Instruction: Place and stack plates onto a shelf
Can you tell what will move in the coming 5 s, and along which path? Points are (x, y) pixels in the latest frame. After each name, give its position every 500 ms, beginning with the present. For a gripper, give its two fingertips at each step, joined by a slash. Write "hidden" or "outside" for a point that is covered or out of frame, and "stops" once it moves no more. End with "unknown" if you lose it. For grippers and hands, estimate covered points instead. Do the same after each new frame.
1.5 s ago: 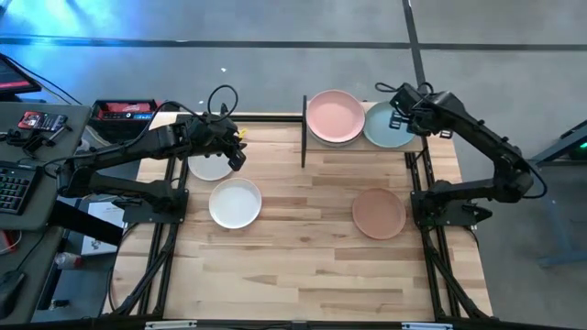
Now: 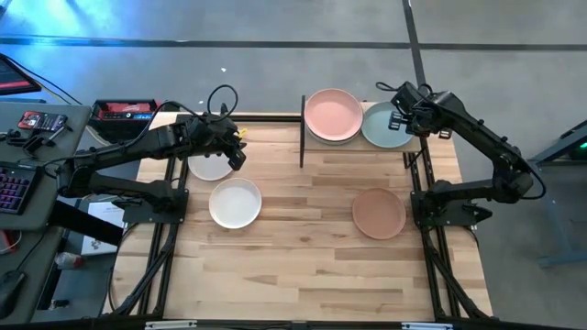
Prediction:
robot's left gripper: (241, 139)/(246, 144) (241, 139)/(246, 144) (241, 139)/(246, 144) (241, 139)/(246, 143) (241, 139)/(246, 143) (241, 139)/(246, 143) (241, 139)/(246, 143) (244, 137)/(248, 142) (239, 139)/(244, 143) (237, 152)/(242, 155) (231, 160)/(236, 163)
robot's right gripper: (415, 130)/(415, 130) (414, 130)/(414, 130) (415, 130)/(415, 130) (414, 127)/(416, 127) (403, 127)/(409, 128) (380, 143)/(384, 142) (370, 152)/(374, 151) (361, 162)/(366, 162) (349, 179)/(354, 179) (336, 198)/(341, 197) (334, 201)/(339, 200)

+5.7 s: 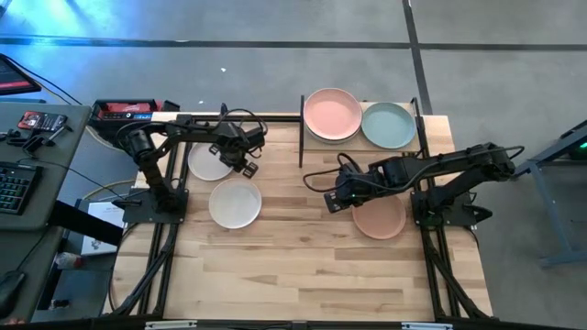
grey plate: (212, 159) (216, 155) (227, 156) (243, 165) (260, 167) (272, 167) (277, 166) (280, 164) (282, 163) (283, 163) (286, 164)
robot's left gripper: (231, 167)/(235, 169) (233, 172)/(233, 172) (230, 176)/(230, 176) (231, 190)/(231, 190) (244, 189)/(244, 189) (252, 187)/(252, 187) (255, 181)/(255, 181) (255, 181)/(255, 181) (261, 180)/(261, 181) (264, 180)/(264, 181) (266, 182)/(264, 186)
robot's right gripper: (334, 201)/(339, 200) (334, 201)/(338, 200) (324, 193)/(328, 192) (312, 171)/(317, 170) (308, 157)/(312, 157) (305, 158)/(309, 157) (305, 156)/(309, 156) (302, 155)/(306, 155) (303, 157)/(305, 157) (307, 159)/(307, 159) (307, 159)/(307, 159)

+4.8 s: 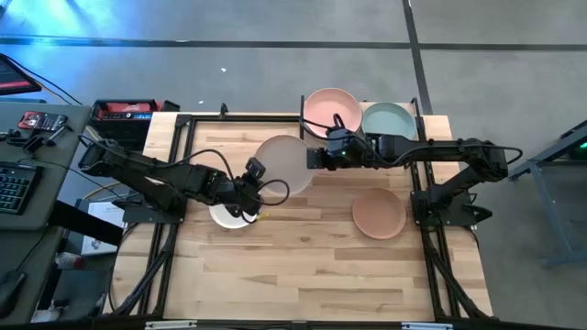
grey plate: (284, 165) (289, 163) (302, 155) (332, 133) (371, 118) (394, 114) (394, 111) (390, 114) (391, 115) (389, 120) (388, 123)
robot's left gripper: (265, 183)/(264, 184) (265, 178)/(263, 185) (268, 172)/(268, 179) (268, 167)/(269, 175) (264, 149)/(267, 156) (260, 129)/(263, 136) (255, 121)/(259, 128) stops
robot's right gripper: (307, 159)/(308, 159) (311, 158)/(311, 158) (326, 151)/(326, 151) (356, 128)/(356, 128) (399, 115)/(399, 115) (421, 112)/(421, 112) (418, 117)/(418, 117) (409, 128)/(409, 128) (413, 128)/(413, 128) (409, 131)/(410, 132) (406, 130)/(410, 134)

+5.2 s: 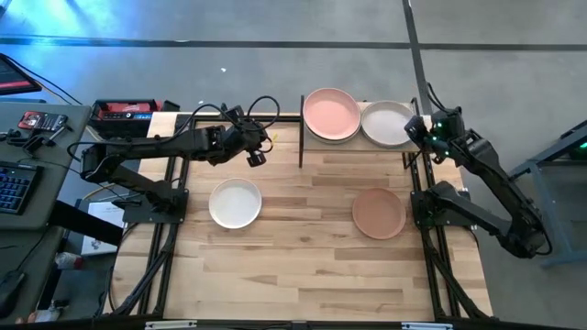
robot's left gripper: (258, 124)/(261, 131) (259, 124)/(262, 130) (262, 122)/(266, 129) (264, 120)/(268, 127) (264, 120)/(268, 127) (265, 121)/(269, 128) (263, 123)/(267, 129) (256, 143)/(261, 148) (258, 146)/(262, 151) (259, 149)/(263, 155) (259, 152)/(263, 158)
robot's right gripper: (408, 133)/(411, 137) (403, 128)/(406, 132) (402, 137)/(405, 140) (402, 139)/(406, 142) (402, 143)/(405, 146) (395, 137)/(398, 140) (393, 142)/(396, 145) (387, 175)/(390, 178) (378, 198)/(383, 200) (375, 218)/(381, 220) (378, 240)/(384, 240)

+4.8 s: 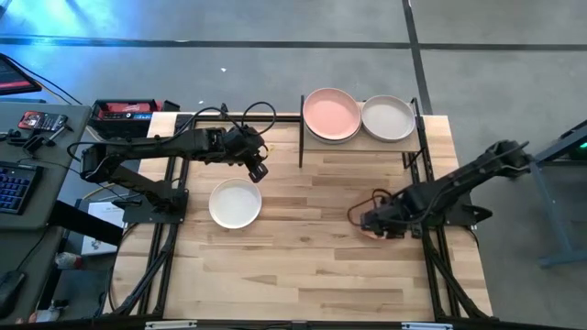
pink plate: (379, 214) (379, 214) (379, 214) (379, 214) (381, 214) (379, 215) (366, 216) (358, 208) (356, 186) (370, 150) (389, 111)
robot's right gripper: (378, 236)/(384, 237) (375, 240)/(380, 237) (372, 242)/(376, 238) (376, 240)/(379, 235) (375, 241)/(378, 236) (372, 240)/(372, 240) (351, 237)/(351, 237) (342, 233)/(342, 233) (337, 211)/(337, 211) (356, 159)/(356, 159) (374, 121)/(374, 121)

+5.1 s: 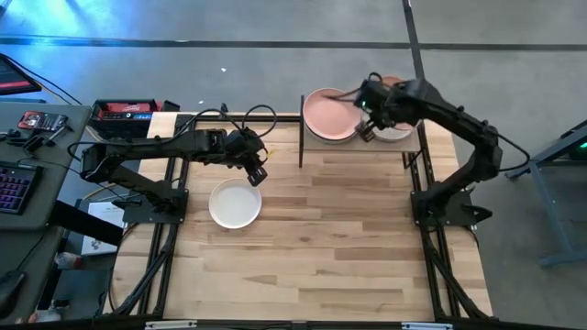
pink plate: (393, 103) (392, 106) (392, 109) (392, 110) stops
robot's left gripper: (259, 157)/(263, 162) (259, 156)/(263, 161) (259, 154)/(263, 159) (261, 151)/(265, 156) (261, 151)/(265, 156) (261, 151)/(265, 156) (253, 162)/(257, 167) (253, 161)/(258, 165) (253, 161)/(258, 165) (253, 161)/(258, 165) (250, 167)/(255, 171)

